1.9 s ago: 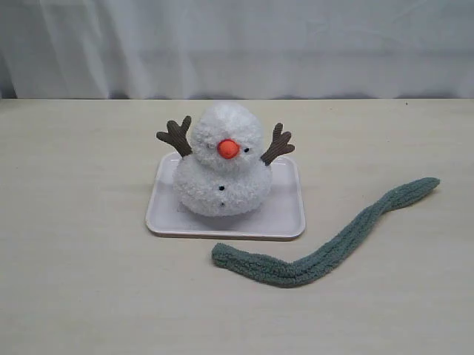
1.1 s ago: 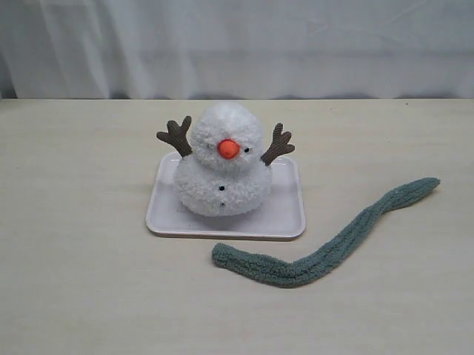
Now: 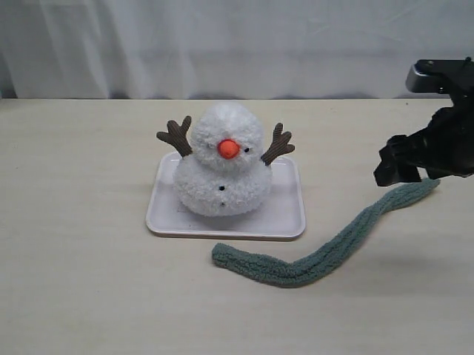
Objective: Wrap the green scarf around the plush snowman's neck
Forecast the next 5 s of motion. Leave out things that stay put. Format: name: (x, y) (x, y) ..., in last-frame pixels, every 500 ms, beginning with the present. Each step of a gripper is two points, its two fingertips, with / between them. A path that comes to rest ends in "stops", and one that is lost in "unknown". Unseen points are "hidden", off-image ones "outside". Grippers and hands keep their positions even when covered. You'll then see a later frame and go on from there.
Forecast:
green scarf: (330, 246) (330, 246) (329, 245) (325, 245) (322, 244) (320, 216) (320, 144) (207, 151) (213, 143) (218, 136) (220, 141)
robot's right gripper: (378, 178)/(427, 173) (358, 209)/(378, 181) (375, 249)/(372, 206) (359, 249)/(352, 205) (346, 235)/(343, 218) (349, 198)/(348, 195) (339, 104)/(341, 101) (249, 53)/(252, 50) (215, 87)/(218, 85) (223, 83)/(226, 81) (226, 102)/(246, 93)

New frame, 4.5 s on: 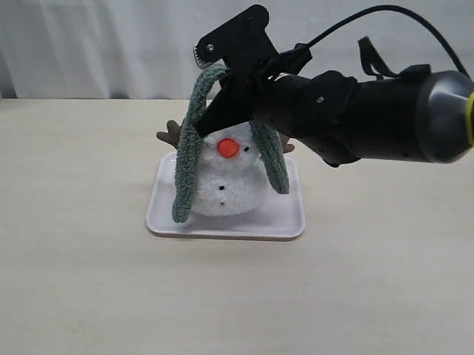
green scarf: (218, 136) (220, 141) (222, 146) (222, 148) (221, 147) (220, 147) (219, 147) (218, 148) (220, 150) (221, 148) (221, 144)
robot's right gripper: (223, 83)/(226, 81) (226, 102)/(246, 93) (228, 103)/(257, 92) (183, 67)/(215, 65) (241, 119)/(268, 113) (254, 123)/(279, 115) (260, 131)/(262, 130) (250, 136)/(252, 136) (244, 121)/(255, 120) (219, 96)/(222, 95) (208, 91)/(211, 90)

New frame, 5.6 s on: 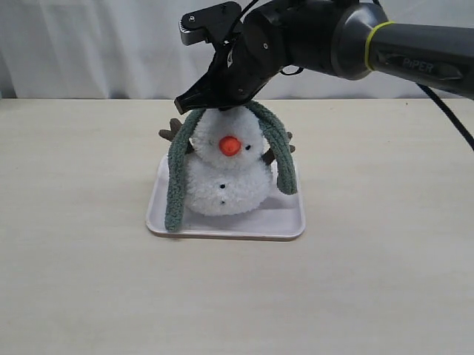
green scarf: (221, 146) (221, 144) (221, 144) (221, 144) (220, 144) (221, 146) (224, 152) stops
robot's right gripper: (214, 103)/(216, 102) (175, 88)/(196, 83) (192, 93)/(194, 91) (216, 91)/(218, 90) (186, 94)/(189, 92) (194, 115)/(196, 113) (198, 131)/(201, 129) (199, 108)/(201, 106) (265, 112)/(292, 99) (280, 163)/(301, 147) (284, 154)/(287, 152)

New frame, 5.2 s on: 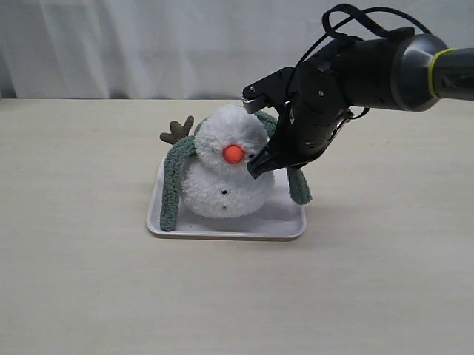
green scarf: (226, 157) (219, 169) (221, 173) (222, 172) stops
robot's right gripper: (287, 166)/(289, 164) (256, 192)/(258, 190) (259, 212)/(261, 210) (255, 201)/(274, 192) (227, 191)/(264, 180) (147, 183)/(190, 162) (136, 226)/(182, 203) (124, 258)/(171, 242) (141, 231)/(177, 223) (142, 223)/(178, 215) (139, 223)/(174, 218)

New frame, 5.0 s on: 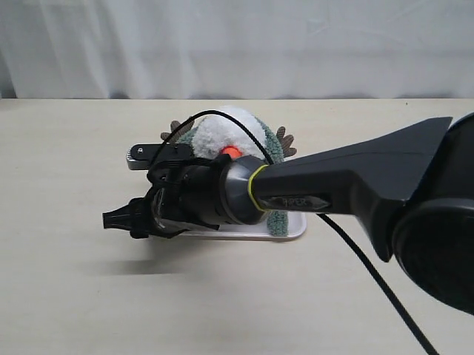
green scarf: (223, 169) (223, 167) (226, 167) (234, 168) stops
robot's right gripper: (139, 223)/(174, 218) (150, 216)/(167, 214) (172, 216)/(176, 215) (220, 229)/(223, 227) (233, 245)/(236, 243) (239, 242)/(242, 240) (255, 267)/(276, 243) (259, 177)/(290, 161) (267, 187)/(300, 181) (268, 205)/(300, 197) (268, 217)/(288, 211)

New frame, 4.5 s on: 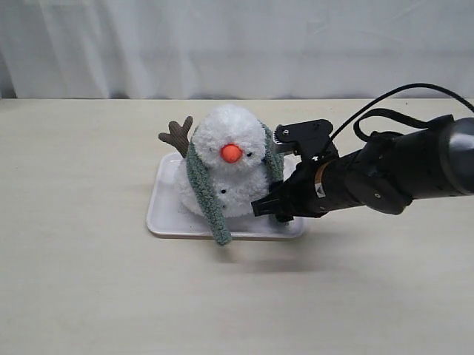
robot's right gripper: (268, 205)/(300, 197) (268, 217)/(288, 211) (259, 212)/(261, 211) (258, 234)/(260, 233) (250, 231)/(253, 230) (240, 232)/(252, 228) (211, 242)/(248, 232) (205, 250)/(241, 240) (202, 240)/(228, 234) (233, 230)/(236, 228) (241, 242)/(262, 227)

